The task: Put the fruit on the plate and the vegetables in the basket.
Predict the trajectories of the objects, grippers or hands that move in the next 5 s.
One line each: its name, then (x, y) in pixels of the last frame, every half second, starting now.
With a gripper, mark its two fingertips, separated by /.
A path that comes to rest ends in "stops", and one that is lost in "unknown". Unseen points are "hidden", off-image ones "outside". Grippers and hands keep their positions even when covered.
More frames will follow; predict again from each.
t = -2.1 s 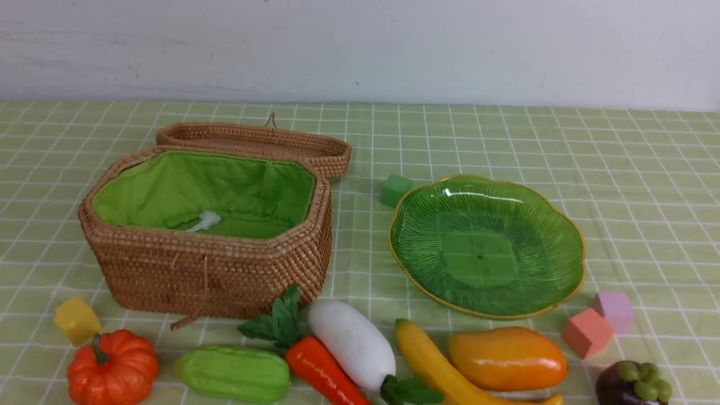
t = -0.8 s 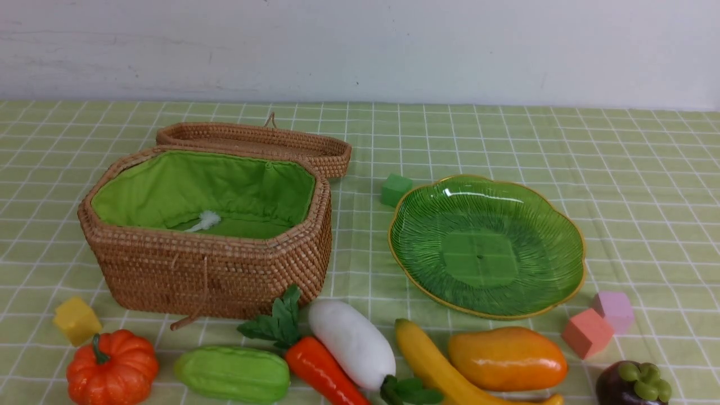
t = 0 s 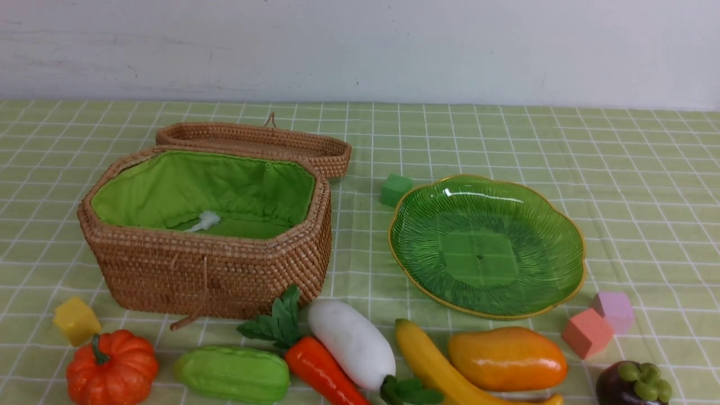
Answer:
robot's left gripper: outside outside outside (9, 286)/(41, 273) (39, 326)/(72, 312) (14, 365)/(71, 337) (14, 384)/(74, 354) (75, 346)/(138, 335) (93, 344)/(122, 339) (108, 346)/(111, 346) (105, 344)/(108, 344)

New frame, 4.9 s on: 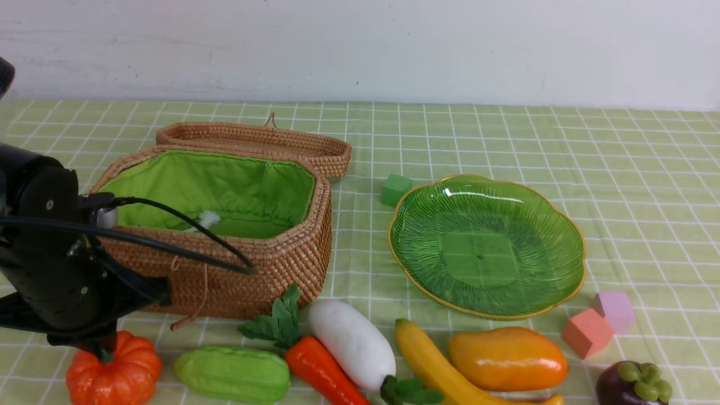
orange toy pumpkin: (114, 370) (124, 375) (117, 367) (103, 363) (107, 361) (105, 360) (110, 344) (135, 262) (161, 180) (187, 194) (199, 231)
robot's left gripper: (105, 343)/(108, 343) (115, 348)/(118, 347) (107, 339)/(110, 338) (91, 333)/(94, 333) (92, 329)/(95, 329) (90, 329)/(94, 329) (91, 330)/(94, 329) (91, 330)/(94, 330) (120, 144)/(123, 144) (170, 142)/(192, 138) (108, 144)/(181, 131)

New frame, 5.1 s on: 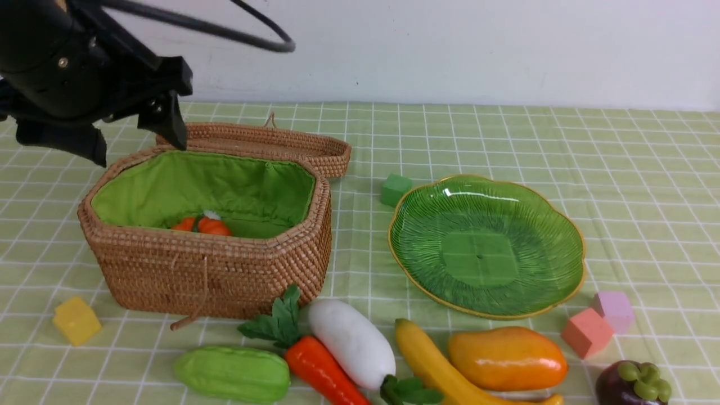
robot's left gripper: (105, 152)/(177, 141) (111, 303)/(179, 291) (129, 336)/(193, 322) (127, 350)/(192, 337) (96, 366)/(168, 347) (132, 341)/(197, 316) (133, 326)/(193, 334) (156, 290)/(175, 346) (193, 326)/(201, 379) (225, 355)/(235, 402) (229, 375)/outside

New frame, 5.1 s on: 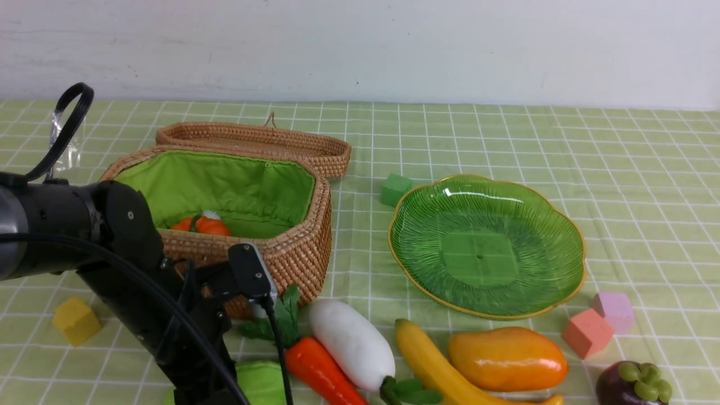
green toy gourd: (228, 388) (225, 376) (217, 277) (226, 182) (243, 196) (253, 226) (258, 237) (258, 237) (258, 237) (258, 237) hidden
toy carrot with leaves: (312, 358) (312, 358) (312, 358) (312, 358) (312, 358) (312, 358) (312, 358) (312, 358) (306, 361) (296, 367) (241, 266)
white toy radish with leaves: (359, 351) (359, 351) (359, 351) (359, 351) (359, 351) (359, 351) (359, 351) (359, 351) (358, 353) (357, 357) (331, 364)
robot's left gripper: (228, 377)/outside (221, 386)/outside (196, 289)/(205, 337) (216, 130)/(230, 171) (225, 162)/(243, 197) (202, 150)/(237, 190) (224, 256)/(269, 245) (248, 365)/(294, 342) (285, 397)/(329, 361) (289, 391)/(322, 368) (233, 251)/(271, 267)

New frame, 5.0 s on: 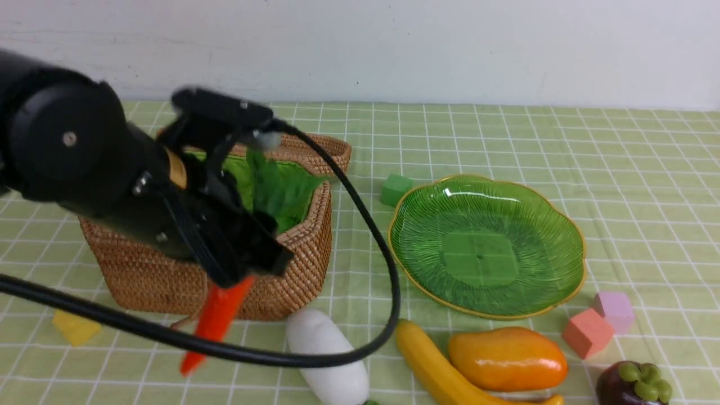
toy carrot with leaves: (241, 266) (226, 240) (211, 215) (205, 199) (209, 196) hidden (209, 196) stops
white toy radish with leaves: (331, 364) (335, 363) (340, 362) (342, 361) (342, 361) (342, 361) (337, 363) (331, 370) (328, 379) (304, 385) (318, 386)
robot's left gripper: (233, 251)/(271, 267) (173, 125)/(192, 158) (188, 134)/(212, 174) (209, 131)/(261, 155) (303, 361)/(368, 344) (309, 353)/(367, 330) (305, 353)/(358, 335) (298, 358)/(345, 351) (314, 354)/(316, 354) (300, 346)/(320, 347) (302, 357)/(364, 357)

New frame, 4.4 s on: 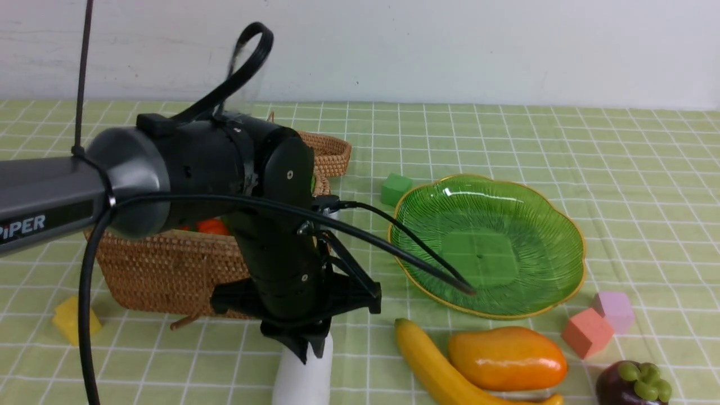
white toy radish with leaves: (302, 385) (316, 386) (332, 363) (337, 298) (234, 119) (239, 178) (250, 188) stops
robot's left gripper: (309, 349)/(319, 349) (298, 341)/(363, 340) (304, 374)/(350, 377) (329, 257)/(380, 257) (169, 89)/(215, 71) (182, 140)/(241, 120) (109, 57)/(144, 52) outside outside outside outside

